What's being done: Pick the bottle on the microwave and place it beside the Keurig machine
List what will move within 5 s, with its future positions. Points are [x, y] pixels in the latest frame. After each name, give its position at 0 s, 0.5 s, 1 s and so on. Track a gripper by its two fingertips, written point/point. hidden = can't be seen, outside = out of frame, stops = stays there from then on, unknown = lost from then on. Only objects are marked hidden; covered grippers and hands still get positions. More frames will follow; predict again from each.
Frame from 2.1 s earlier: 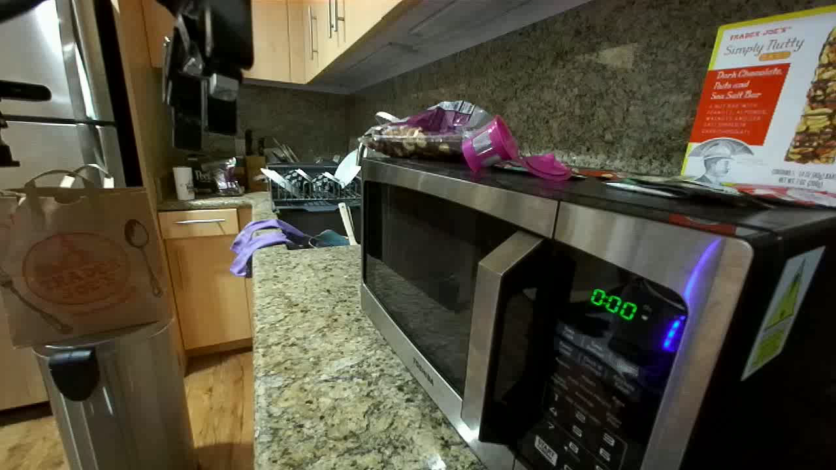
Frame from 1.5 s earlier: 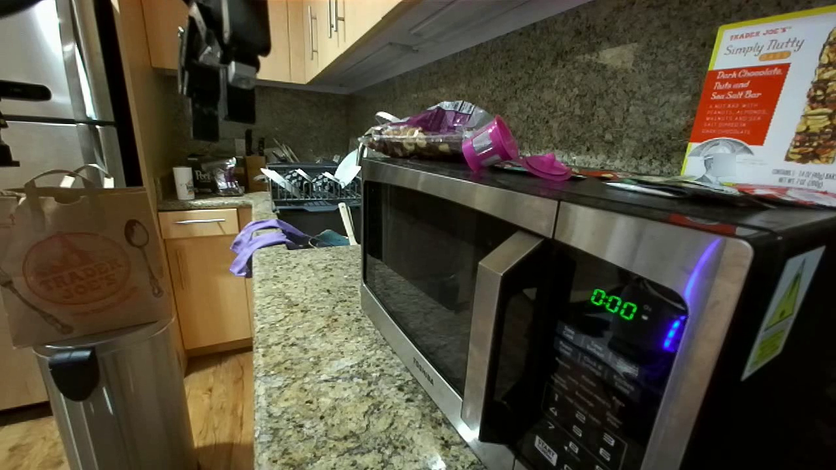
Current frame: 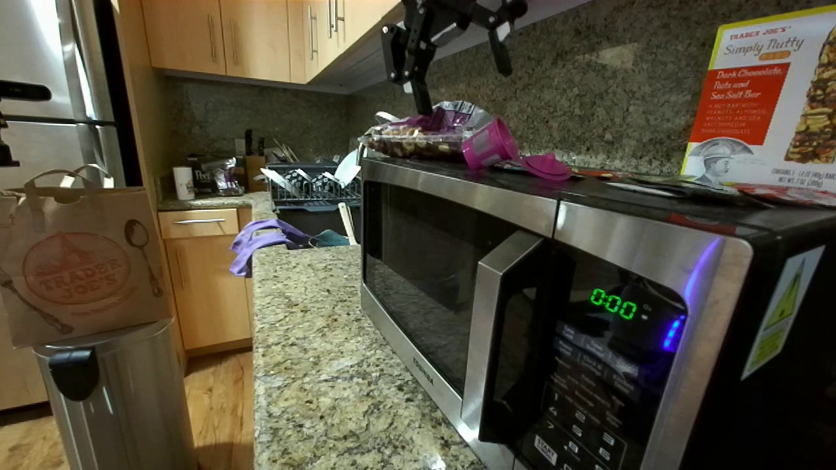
pink plastic cup with hinged lid: [502, 149] [499, 147] [493, 142] [480, 112] [466, 78] [481, 98] [502, 126] [521, 153] stops
gripper: [504, 76]/[431, 115] [502, 117]/[434, 146] [493, 146]/[456, 159] [493, 112]/[471, 122] [460, 90]/[442, 102] [461, 116]/[430, 139] [478, 83]/[419, 128] [490, 86]/[421, 123] [552, 65]/[477, 108] [561, 102]/[488, 136] [561, 136]/[500, 158]

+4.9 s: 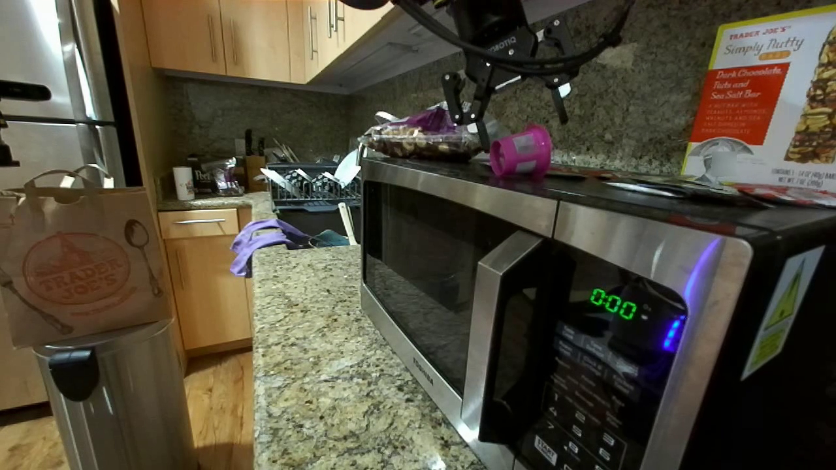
pink plastic cup with hinged lid: [521, 153] [520, 153] [517, 145] [485, 101] [438, 81] [387, 76] [369, 89] [332, 149] [317, 173] [301, 197] [302, 223]
gripper: [563, 126]/[493, 153] [550, 156]/[515, 167] [539, 159]/[525, 164] [522, 108]/[510, 115] [463, 88]/[453, 95] [413, 87]/[403, 93] [395, 95]/[385, 101] [345, 154]/[337, 157] [316, 189]/[308, 191] [305, 192]/[298, 195] [297, 206]/[291, 210]

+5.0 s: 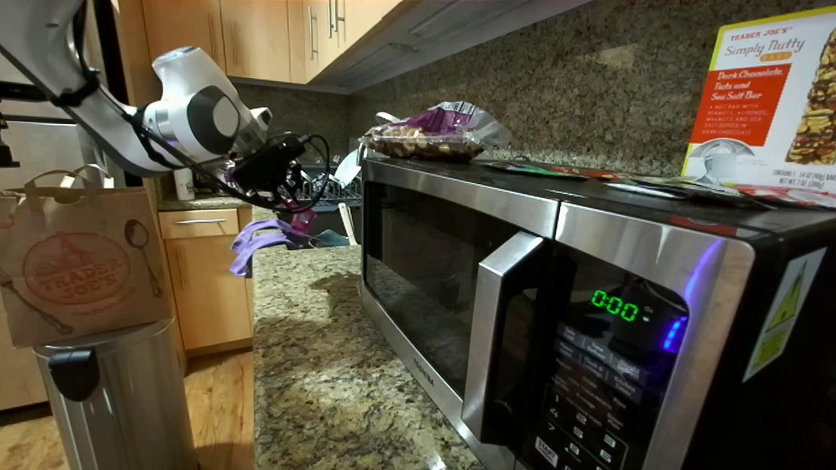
pink plastic cup with hinged lid: [302, 223] [313, 234] [304, 221] [316, 212] [323, 239] [329, 250] [332, 253] [339, 255] [349, 254] [355, 256] hidden
gripper: [297, 206]/[291, 210] [309, 223]/[304, 227] [315, 208]/[310, 213] [322, 193]/[317, 196] [318, 222]/[313, 226] [320, 230]/[316, 233] [324, 233]/[319, 237] [322, 239]/[317, 243] [336, 227]/[331, 230] [335, 234]/[329, 237] [342, 232]/[325, 243]

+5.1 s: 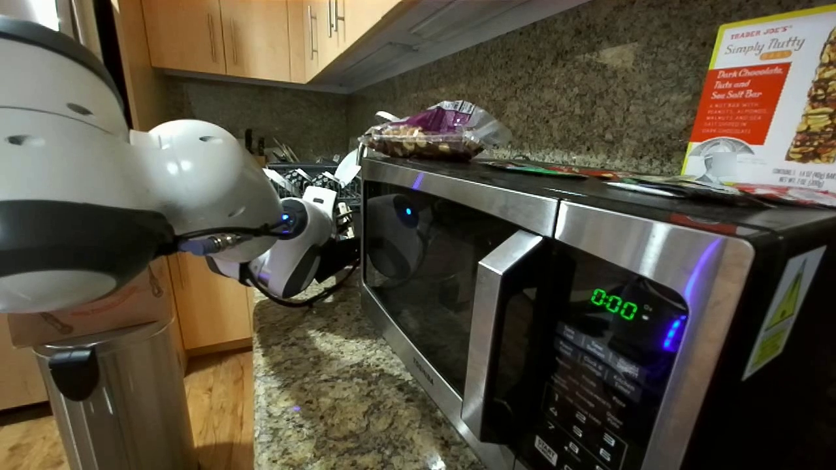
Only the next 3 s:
gripper: [344, 231]/[323, 244] [363, 223]/[336, 242] [359, 208]/[334, 231] [334, 198]/[309, 222] [306, 181]/[281, 208] [264, 157]/[241, 188] [270, 162]/[244, 191]

